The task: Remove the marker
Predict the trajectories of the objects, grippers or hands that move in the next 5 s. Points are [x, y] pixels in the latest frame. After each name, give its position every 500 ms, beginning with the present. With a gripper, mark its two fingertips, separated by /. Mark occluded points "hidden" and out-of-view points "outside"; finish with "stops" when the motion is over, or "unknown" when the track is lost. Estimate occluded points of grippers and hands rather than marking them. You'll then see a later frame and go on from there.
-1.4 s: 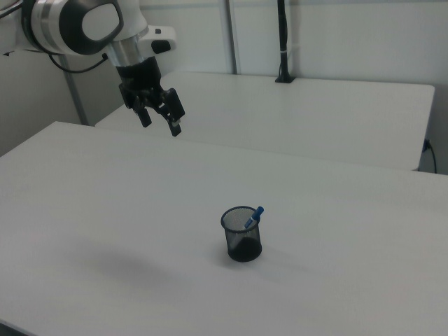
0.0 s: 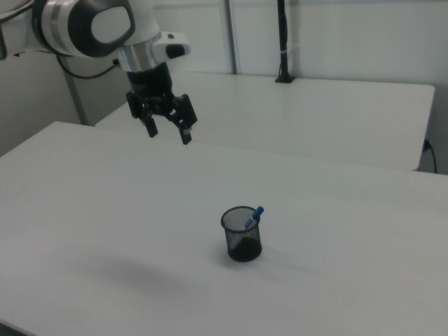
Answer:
blue and white marker: [246, 228] [246, 228] [246, 228] [246, 228] [246, 228] [247, 227] [246, 221] [223, 188] [199, 173] [171, 211] [169, 222]
gripper: [187, 142]/[156, 135] [216, 160]/[185, 153] [243, 190]/[222, 175] [251, 210]/[239, 190] [264, 220]/[257, 203] [263, 216]/[262, 211] [265, 207]/[263, 202] [259, 155]/[257, 150] [202, 149]/[198, 147] [183, 190]/[178, 189] [183, 207]/[177, 206]

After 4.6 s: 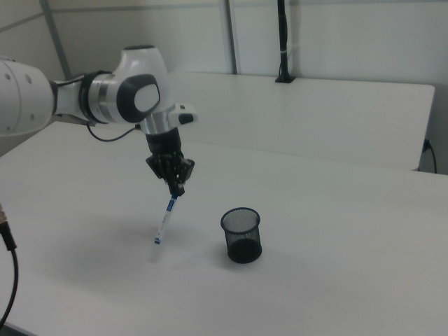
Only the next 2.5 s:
blue and white marker: [167, 217] [169, 223] [171, 228] stops
gripper: [182, 195]/[177, 194] [183, 207]/[178, 206] [190, 208]/[172, 204] [191, 181]/[166, 175] [166, 144]/[140, 140] [159, 140]/[134, 130]

